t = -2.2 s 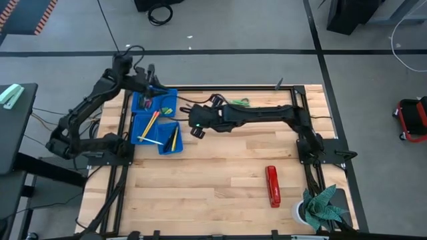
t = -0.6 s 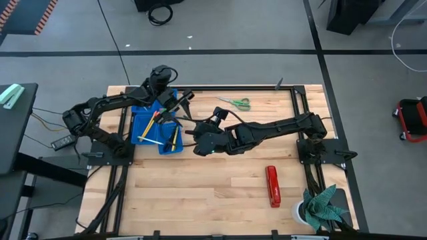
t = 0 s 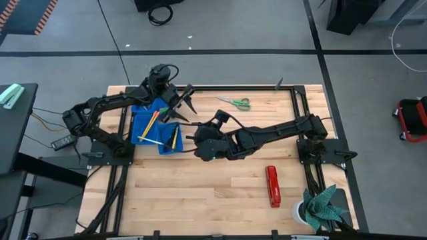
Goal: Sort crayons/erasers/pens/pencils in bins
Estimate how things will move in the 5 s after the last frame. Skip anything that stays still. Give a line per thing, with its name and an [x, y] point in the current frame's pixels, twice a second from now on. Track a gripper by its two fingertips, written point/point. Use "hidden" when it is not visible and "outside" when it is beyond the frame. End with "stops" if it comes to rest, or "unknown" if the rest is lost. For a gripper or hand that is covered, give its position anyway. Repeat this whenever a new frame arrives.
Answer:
robot's left gripper: [196, 114]/[189, 122] [204, 119]/[197, 127] [202, 125]/[195, 132] [203, 128]/[196, 135] [199, 123]/[198, 123] [180, 109]/[177, 112] [180, 107]/[176, 110] [184, 108]/[181, 111] stops
robot's right gripper: [199, 124]/[200, 123] [199, 124]/[200, 122] [202, 125]/[203, 123] [203, 124]/[204, 123] [204, 125]/[205, 123] [216, 139]/[217, 135] [222, 154]/[225, 149] [231, 158]/[234, 154] [233, 156]/[236, 151] [242, 146]/[244, 142] [242, 148]/[244, 145]

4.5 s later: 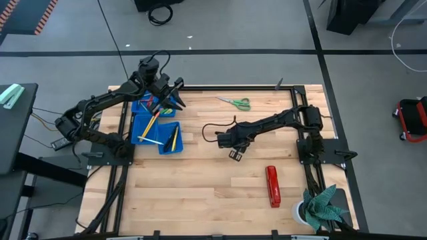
dark gray crayon: hidden hidden hidden [225, 134] [224, 143] [213, 141] [209, 141] [206, 142] [204, 142] hidden hidden
robot's left gripper: [185, 107]/[182, 109] [185, 107]/[182, 109] [185, 107]/[182, 109] [183, 118]/[180, 121] [195, 126]/[190, 132] [206, 127]/[200, 136] [208, 131]/[203, 139] [209, 137]/[204, 144] [205, 128]/[203, 131] [184, 101]/[184, 101] [178, 96]/[178, 97]
robot's right gripper: [242, 146]/[244, 142] [242, 148]/[244, 145] [241, 147]/[242, 146] [233, 141]/[233, 140] [230, 145]/[230, 144] [219, 142]/[219, 141] [211, 143]/[212, 142] [211, 142]/[211, 141] [215, 144]/[215, 143] [211, 132]/[212, 129] [217, 126]/[218, 123]

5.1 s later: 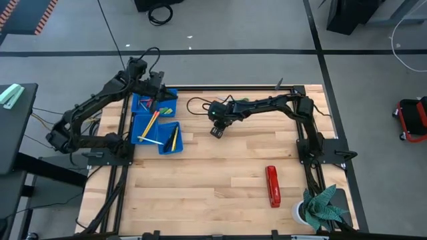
robot's left gripper: [178, 98]/[178, 98] [179, 100]/[179, 101] [192, 109]/[191, 111] [191, 103]/[191, 103] [174, 87]/[174, 87] [175, 89]/[175, 90] stops
robot's right gripper: [217, 127]/[218, 124] [218, 127]/[219, 126] [219, 131]/[219, 131] [218, 139]/[218, 138] [217, 160]/[217, 155] [217, 163]/[217, 158] [221, 159]/[221, 157] [220, 157]/[220, 156] [219, 150]/[219, 150] [218, 147]/[219, 144] [221, 145]/[221, 142]

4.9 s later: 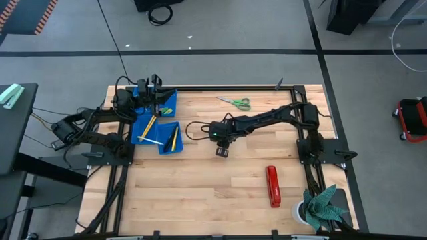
dark green crayon: hidden hidden [219, 143] [219, 145] hidden [210, 151] hidden hidden hidden hidden hidden
robot's right gripper: [220, 145]/[221, 141] [223, 142]/[223, 142] [220, 136]/[220, 135] [224, 147]/[225, 142] [224, 147]/[225, 143] [220, 145]/[221, 141] [207, 153]/[204, 149] [207, 154]/[202, 152] [207, 158]/[202, 157] [209, 155]/[204, 152] [214, 151]/[211, 148]

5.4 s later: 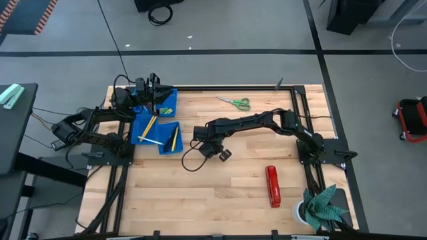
dark green crayon: hidden hidden hidden hidden [184, 130] [183, 126] [182, 121] [183, 125] [182, 121] [181, 119] [182, 104]
robot's left gripper: [174, 87]/[174, 91] [174, 87]/[174, 91] [174, 87]/[174, 91] [174, 105]/[173, 109] [173, 108]/[172, 112] [180, 111]/[178, 123] [183, 114]/[182, 127] [188, 116]/[187, 127] [188, 115]/[188, 122] [188, 115]/[188, 117] [187, 107]/[187, 109]
robot's right gripper: [214, 155]/[212, 153] [216, 158]/[215, 157] [212, 157]/[211, 156] [214, 149]/[213, 148] [197, 132]/[196, 130] [191, 124]/[191, 123] [187, 120]/[187, 118] [187, 119]/[187, 117] [188, 119]/[187, 118] [188, 119]/[188, 117] [207, 122]/[207, 121]

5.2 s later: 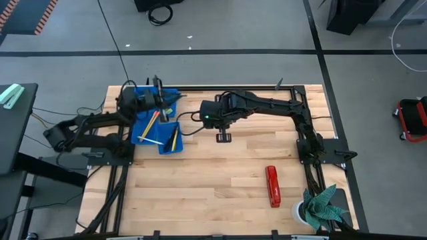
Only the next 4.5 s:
dark green crayon: [182, 96] hidden hidden hidden hidden hidden [144, 97] stops
robot's left gripper: [182, 95]/[182, 97] [160, 78]/[161, 79] [152, 87]/[153, 88] [148, 91]/[152, 93] [166, 90]/[170, 94] [183, 111]/[183, 111] [171, 122]/[171, 122] [171, 134]/[171, 134] [172, 142]/[172, 142] [170, 142]/[170, 142]
robot's right gripper: [216, 123]/[216, 122] [220, 126]/[220, 125] [234, 139]/[234, 137] [237, 150]/[237, 148] [234, 133]/[234, 132] [252, 127]/[252, 126] [261, 126]/[262, 125] [261, 133]/[261, 132] [260, 137]/[261, 136] [260, 138]/[260, 137]

